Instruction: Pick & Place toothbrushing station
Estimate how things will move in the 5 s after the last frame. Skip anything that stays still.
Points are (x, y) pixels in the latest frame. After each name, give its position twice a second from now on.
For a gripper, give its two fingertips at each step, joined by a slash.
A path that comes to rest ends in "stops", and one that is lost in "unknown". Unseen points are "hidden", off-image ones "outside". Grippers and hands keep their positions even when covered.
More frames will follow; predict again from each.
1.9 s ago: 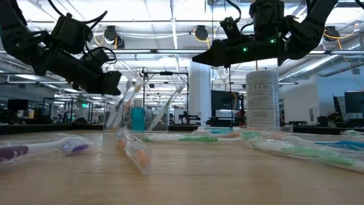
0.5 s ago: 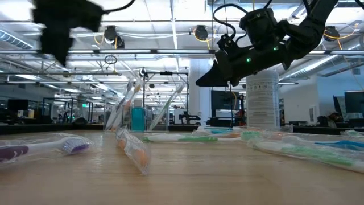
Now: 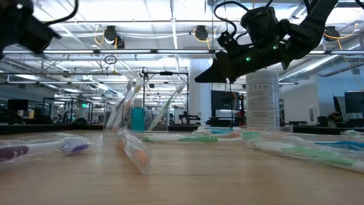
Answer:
small blue mouthwash bottle: hidden hidden hidden (24, 86) (121, 57) (142, 75) (144, 100) (142, 113) (140, 116) stops
robot's left gripper: outside outside outside (56, 83)/(59, 76) (131, 32)/(135, 30) (147, 69)/(152, 69) (147, 90)/(152, 90) (146, 99)/(155, 99) (146, 66)/(153, 64) (132, 85)/(138, 83) (135, 89)/(141, 87)
robot's right gripper: (196, 80)/(198, 80) (196, 79)/(198, 80) (196, 79)/(198, 80) (196, 80)/(198, 80) (197, 83)/(200, 84) (197, 83)/(200, 84) (198, 87)/(201, 87) (199, 88)/(201, 88) (200, 91)/(203, 92) (230, 113)/(233, 111) (237, 124)/(241, 123)

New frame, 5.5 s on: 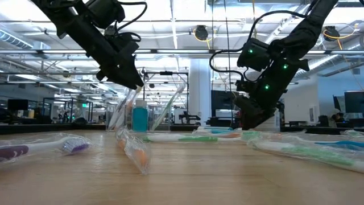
wrapped orange and white toothbrush: (256, 130) (252, 126) (204, 54) (171, 61) (158, 85) (164, 98) (171, 99) stops
robot's left gripper: (136, 88)/(143, 85) (136, 88)/(143, 85) (141, 83)/(147, 80) (129, 56)/(135, 51) (125, 59)/(130, 55) (122, 63)/(127, 59) (122, 64)/(127, 59) (122, 64)/(127, 59) (123, 71)/(129, 66) (133, 84)/(138, 78) (140, 87)/(144, 81)
robot's right gripper: (245, 129)/(249, 128) (238, 126)/(239, 125) (194, 32)/(194, 32) (160, 39)/(161, 39) (152, 68)/(153, 69) (161, 76)/(163, 77) (177, 79)/(178, 80) (174, 89)/(178, 91) (200, 83)/(205, 83) (232, 96)/(236, 97) (281, 97)/(283, 104)

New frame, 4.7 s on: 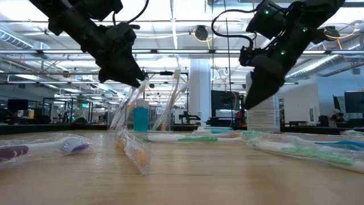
wrapped blue toothbrush: hidden hidden hidden hidden hidden (333, 77) (242, 58) (181, 28) (168, 74) (166, 94) (167, 97)
robot's left gripper: (140, 86)/(144, 79) (143, 85)/(147, 78) (157, 65)/(161, 59) (162, 52)/(166, 45) (161, 55)/(165, 48) (160, 57)/(165, 50) (161, 56)/(165, 49) (150, 38)/(153, 31) (142, 38)/(146, 32) (141, 41)/(145, 36) (141, 41)/(145, 36)
robot's right gripper: (245, 105)/(247, 107) (361, 96)/outside outside outside outside (323, 62)/(323, 62) (238, 32)/(238, 32) (190, 11)/(190, 11) (173, 57)/(173, 57) (173, 76)/(173, 76) (175, 84)/(175, 84)

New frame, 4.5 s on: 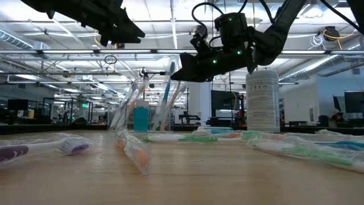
wrapped green toothbrush: (201, 138) (201, 138) (201, 138) (201, 138) (201, 138) (201, 138) (201, 138) (184, 111) (155, 60) (132, 37) (130, 80)
robot's left gripper: (141, 41)/(145, 36) (141, 41)/(145, 36) (139, 46)/(143, 40) (146, 55)/(147, 46) (167, 53)/(168, 42) (202, 72)/(203, 65) (226, 128)/(229, 128) (216, 135)/(216, 135) (181, 39)/(181, 39) (144, 28)/(144, 27) (133, 63)/(133, 63)
robot's right gripper: (173, 77)/(173, 77) (174, 84)/(175, 84) (176, 87)/(180, 87) (204, 86)/(207, 86) (213, 90)/(213, 89) (218, 94)/(219, 93) (241, 108)/(241, 107) (240, 108)/(241, 107) (240, 108)/(240, 106) (240, 108)/(241, 106) (236, 106)/(237, 105)

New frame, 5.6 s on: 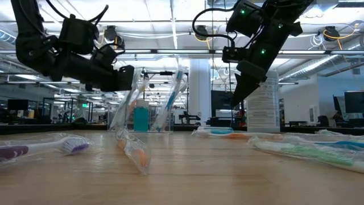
wrapped purple toothbrush: (38, 149) (38, 149) (38, 149) (38, 149) (38, 149) (38, 149) (38, 149) (38, 148) (38, 148) (61, 114) (118, 31)
wrapped orange toothbrush: (133, 150) (133, 150) (133, 150) (133, 150) (133, 150) (133, 150) (133, 150) (133, 150) (133, 150) (143, 150) (169, 149)
robot's left gripper: (131, 88)/(132, 88) (124, 102)/(125, 102) (124, 93)/(130, 92) (121, 83)/(129, 80) (142, 35)/(144, 20) (157, 15)/outside (161, 46)/(171, 30) (101, 79)/(113, 62) (40, 155)/(56, 149) (67, 131)/(68, 131) (137, 23)/(137, 23)
robot's right gripper: (233, 104)/(234, 103) (233, 104)/(235, 104) (233, 104)/(235, 104) (233, 104)/(235, 104) (233, 104)/(235, 104) (233, 104)/(235, 104) (217, 102)/(219, 102) (226, 114)/(227, 114) stops

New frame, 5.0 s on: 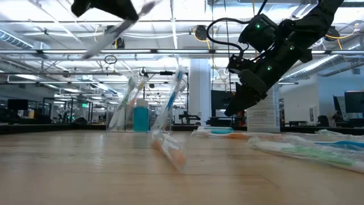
wrapped purple toothbrush: (118, 31) (141, 38) (163, 63) (164, 91) (163, 100) (162, 95) (162, 98) (164, 101) stops
robot's left gripper: (137, 23)/(137, 23) (139, 33)/(141, 32) (161, 46)/(162, 46) (166, 80)/(166, 80) (162, 98)/(164, 98) (163, 83)/(165, 83) (162, 87)/(167, 86) (156, 95)/(165, 93) (158, 79)/(166, 76) stops
robot's right gripper: (226, 113)/(228, 114) (226, 113)/(228, 114) (226, 113)/(228, 114) (219, 107)/(221, 107) (220, 107)/(221, 107) (216, 103)/(218, 104) (214, 100)/(216, 101) (227, 88)/(227, 92) (331, 105)/(338, 111) (337, 139)/(348, 142) (309, 124)/(309, 124)

